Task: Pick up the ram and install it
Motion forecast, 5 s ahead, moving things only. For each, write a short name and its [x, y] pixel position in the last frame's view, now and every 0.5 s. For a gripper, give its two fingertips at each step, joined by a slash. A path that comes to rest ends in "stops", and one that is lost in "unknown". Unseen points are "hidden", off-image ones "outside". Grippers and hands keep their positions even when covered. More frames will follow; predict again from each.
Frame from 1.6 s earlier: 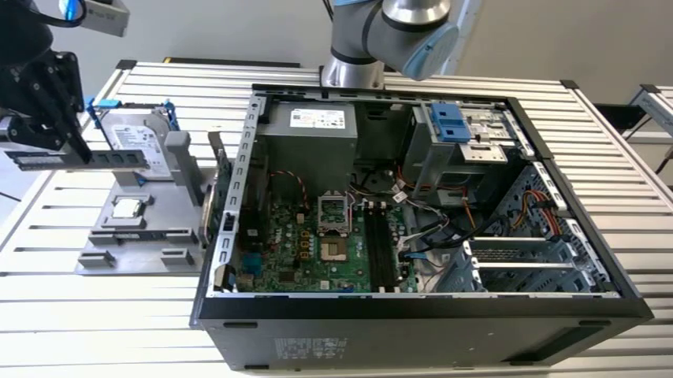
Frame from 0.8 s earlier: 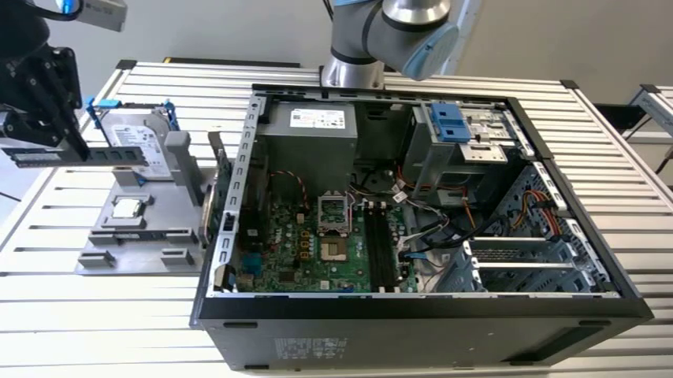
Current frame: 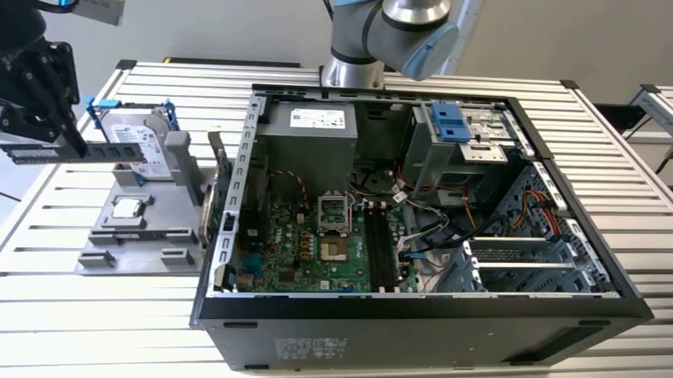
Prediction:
RAM stick: [73, 153] [72, 151] [72, 149] [71, 147] [73, 147] [74, 147] [77, 147] [82, 147] [88, 147] [93, 147] [99, 147]
gripper: [76, 153]/[76, 153] [74, 150]/[74, 150] [73, 148]/[73, 148] [72, 147]/[72, 147] [72, 147]/[72, 147] [74, 147]/[74, 147] [78, 147]/[78, 147] [84, 147]/[84, 147] [91, 147]/[91, 147] [97, 147]/[97, 147] [103, 147]/[103, 147]

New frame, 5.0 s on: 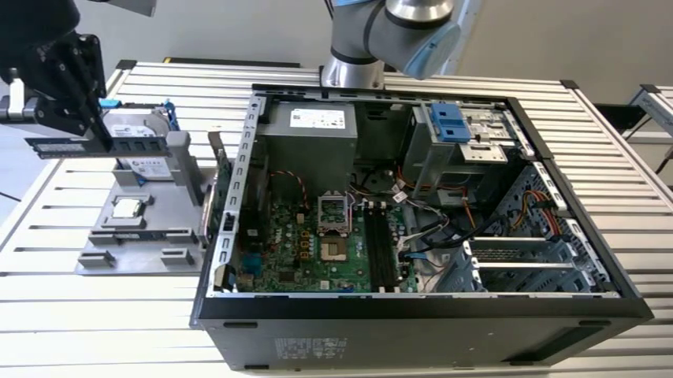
RAM stick: [99, 147] [104, 147] [109, 148] [115, 148] [122, 148] [128, 148] [135, 148] [142, 148] [149, 148] [156, 148] [163, 148]
gripper: [103, 147]/[103, 147] [109, 147]/[109, 147] [114, 147]/[114, 147] [120, 148]/[120, 148] [126, 148]/[126, 148] [132, 148]/[132, 148] [139, 148]/[139, 148] [145, 148]/[145, 148] [153, 148]/[153, 148] [161, 148]/[161, 148] [167, 148]/[167, 148]

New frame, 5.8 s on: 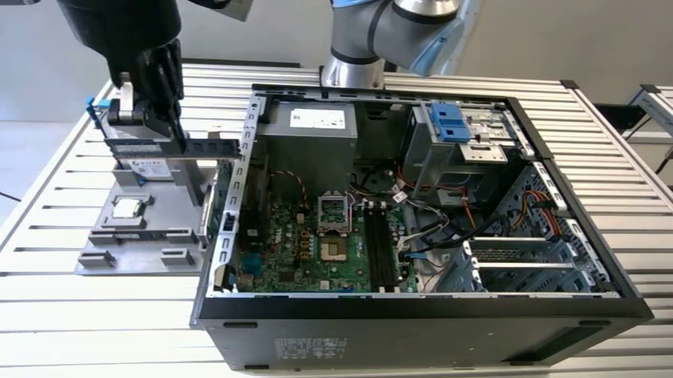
RAM stick: [173, 149] [179, 149] [185, 149] [191, 149] [197, 149] [203, 149] [208, 149] [213, 149] [220, 149] [227, 149] [233, 149]
gripper: [178, 149]/[178, 149] [184, 149]/[184, 149] [190, 149]/[190, 149] [196, 149]/[196, 149] [202, 149]/[202, 149] [207, 149]/[207, 149] [213, 149]/[213, 149] [218, 149]/[218, 149] [226, 149]/[226, 149] [233, 149]/[233, 149] [239, 150]/[239, 150]

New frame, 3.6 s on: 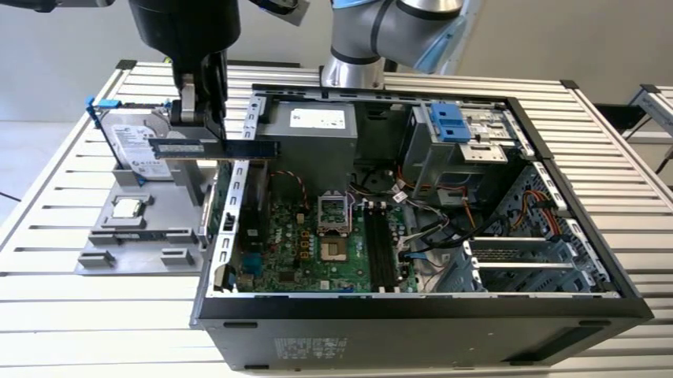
RAM stick: [214, 149] [221, 149] [228, 149] [235, 149] [241, 149] [248, 149] [255, 150] [261, 150] [268, 150] [274, 150] [283, 150]
gripper: [219, 149]/[219, 149] [227, 149]/[227, 149] [234, 149]/[234, 149] [240, 150]/[240, 150] [246, 150]/[246, 150] [252, 150]/[252, 150] [258, 150]/[258, 150] [265, 150]/[265, 150] [271, 150]/[271, 150] [277, 150]/[277, 150] [285, 150]/[285, 150]

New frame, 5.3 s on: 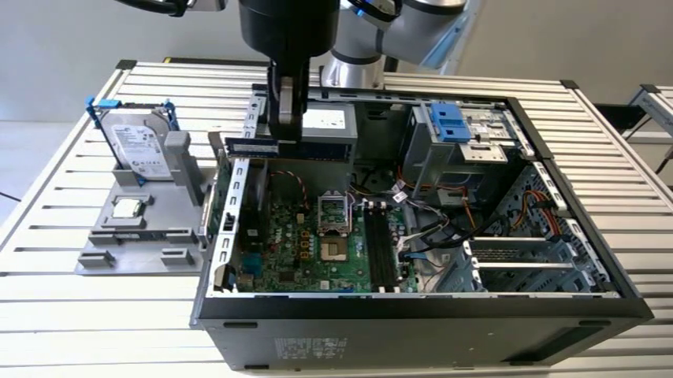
RAM stick: [288, 150] [296, 150] [303, 150] [311, 150] [318, 150] [325, 150] [330, 150] [335, 150] [340, 150] [344, 151] [349, 151]
gripper: [290, 150]/[290, 150] [298, 150]/[298, 150] [306, 151]/[306, 151] [313, 151]/[313, 151] [320, 151]/[320, 151] [327, 151]/[327, 151] [333, 151]/[333, 151] [337, 151]/[337, 151] [342, 151]/[342, 151] [346, 151]/[346, 151] [351, 151]/[351, 151]

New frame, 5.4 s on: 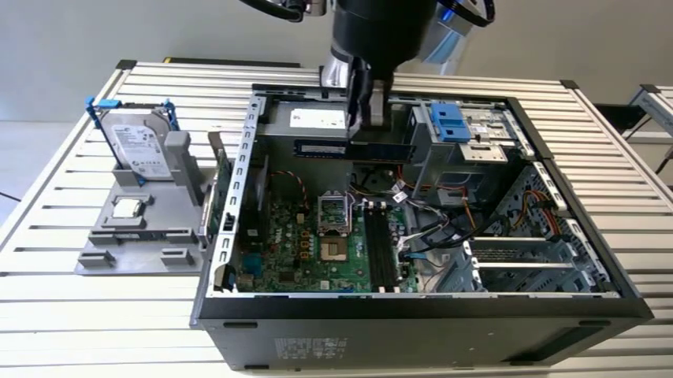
RAM stick: [353, 151] [358, 151] [362, 151] [364, 151] [366, 151] [368, 151] [371, 151] [375, 151] [379, 151] stops
gripper: [355, 151]/[355, 151] [360, 152]/[360, 152] [364, 152]/[364, 152] [366, 152]/[366, 152] [368, 152]/[368, 152] [369, 152]/[369, 152] [371, 152]/[371, 152] [375, 152]/[375, 152] [380, 152]/[380, 152] stops

